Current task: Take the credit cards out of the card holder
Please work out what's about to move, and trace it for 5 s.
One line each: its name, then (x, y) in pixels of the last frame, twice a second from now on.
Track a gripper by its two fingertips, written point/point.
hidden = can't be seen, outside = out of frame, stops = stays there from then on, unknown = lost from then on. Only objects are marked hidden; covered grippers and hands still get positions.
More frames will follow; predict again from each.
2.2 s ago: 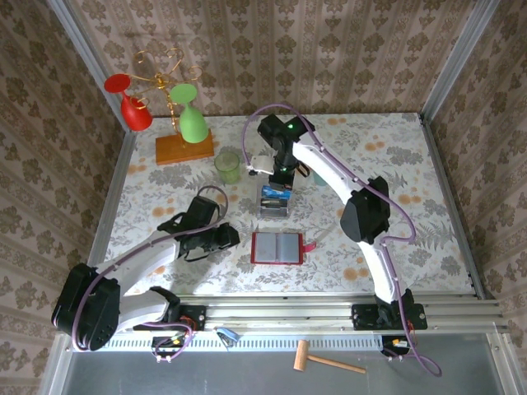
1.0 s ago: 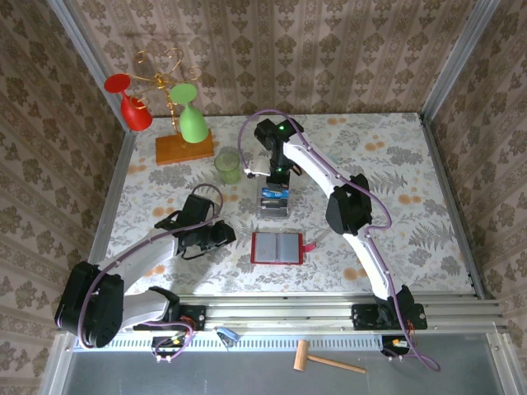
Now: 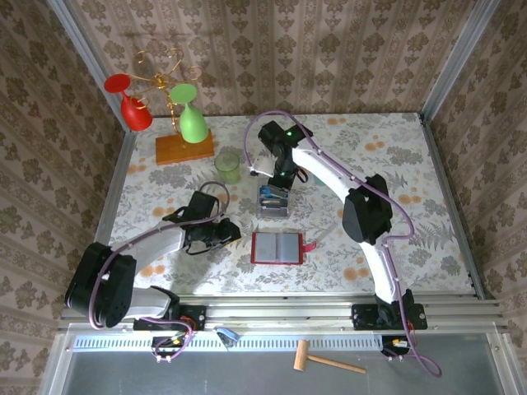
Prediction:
robot's left gripper: (237, 238)/(240, 237) (246, 237)/(248, 236) (253, 241)/(254, 241) (254, 249)/(254, 249) (253, 251)/(253, 251) (253, 251)/(253, 251) (253, 251)/(253, 251) (252, 251)/(253, 250) (256, 244)/(259, 243) (257, 246)/(262, 244) (259, 246)/(264, 243)
robot's right gripper: (277, 193)/(279, 187) (269, 209)/(273, 205) (270, 220)/(274, 218) (274, 228)/(276, 228) (262, 242)/(266, 242) (259, 246)/(266, 247) (263, 247)/(270, 249) (266, 246)/(272, 248) stops

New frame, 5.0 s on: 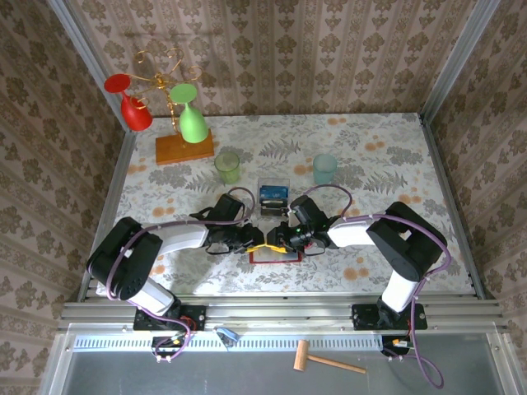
robot's left gripper: (259, 246)/(264, 243) (263, 244)/(265, 242) (263, 243)/(266, 241) (268, 236)/(271, 234) (280, 237)/(284, 234) (285, 237)/(293, 232) (286, 237)/(294, 232) (281, 229)/(289, 225) (270, 237)/(277, 232) (263, 242)/(269, 238) (263, 245)/(266, 243)
robot's right gripper: (267, 243)/(272, 246) (267, 243)/(272, 246) (270, 237)/(276, 240) (283, 229)/(289, 232) (288, 229)/(293, 233) (292, 229)/(298, 233) (293, 229)/(299, 232) (292, 232)/(298, 236) (282, 234)/(288, 237) (273, 241)/(279, 244) (272, 242)/(276, 244)

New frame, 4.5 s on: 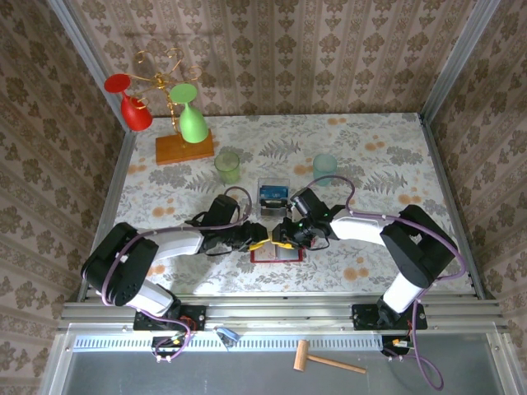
robot's left gripper: (263, 242)/(269, 238) (263, 245)/(266, 243) (261, 247)/(263, 246) (261, 247)/(263, 246) (260, 247)/(262, 245) (257, 243)/(258, 242) (255, 247)/(257, 246) stops

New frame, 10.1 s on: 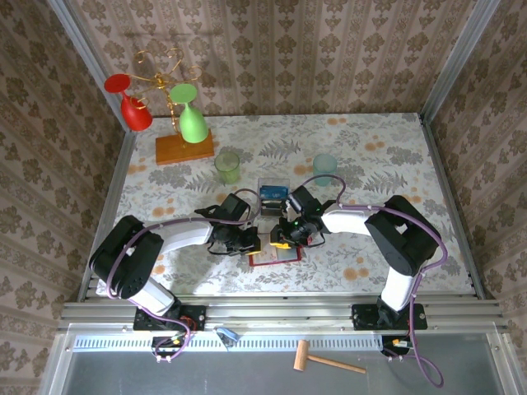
pale pink credit card: (263, 249) (263, 249) (263, 249) (263, 249) (263, 250) (263, 250) (263, 250) (267, 250) (274, 250) (283, 249) (289, 235)
robot's left gripper: (259, 250)/(259, 250) (259, 250)/(259, 250) (259, 250)/(259, 250) (258, 251)/(259, 251) (258, 251)/(259, 250) (253, 250)/(255, 250) (254, 251)/(255, 251) (254, 251)/(255, 251) (254, 251)/(255, 251) (251, 253)/(253, 253) (247, 247)/(251, 246)
robot's right gripper: (271, 243)/(276, 245) (271, 243)/(276, 245) (271, 244)/(276, 245) (273, 247)/(276, 248) (273, 249)/(276, 250) (272, 249)/(276, 250) (272, 249)/(275, 250) (275, 247)/(276, 248) (283, 247)/(283, 248) (290, 245)/(290, 245) (294, 231)/(294, 231)

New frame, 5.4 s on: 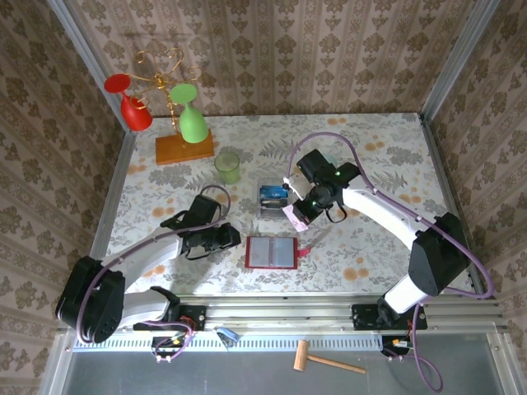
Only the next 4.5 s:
pale pink credit card: (295, 218) (292, 200) (286, 186) (280, 179) (278, 177) (276, 178) (276, 180) hidden hidden hidden
robot's left gripper: (236, 242)/(239, 241) (228, 242)/(233, 240) (227, 242)/(232, 240) (225, 243)/(229, 240) (223, 242)/(228, 239) (223, 241)/(227, 238) (222, 241)/(226, 238) (222, 242)/(227, 239) (231, 243)/(235, 240) (245, 250)/(249, 248)
robot's right gripper: (299, 215)/(299, 215) (296, 198)/(296, 198) (287, 181)/(287, 181) (281, 174)/(281, 174) (279, 172)/(279, 172) (278, 176)/(278, 176) (277, 174)/(277, 171) (278, 173)/(279, 169) (277, 179)/(281, 174) (267, 202)/(273, 199)

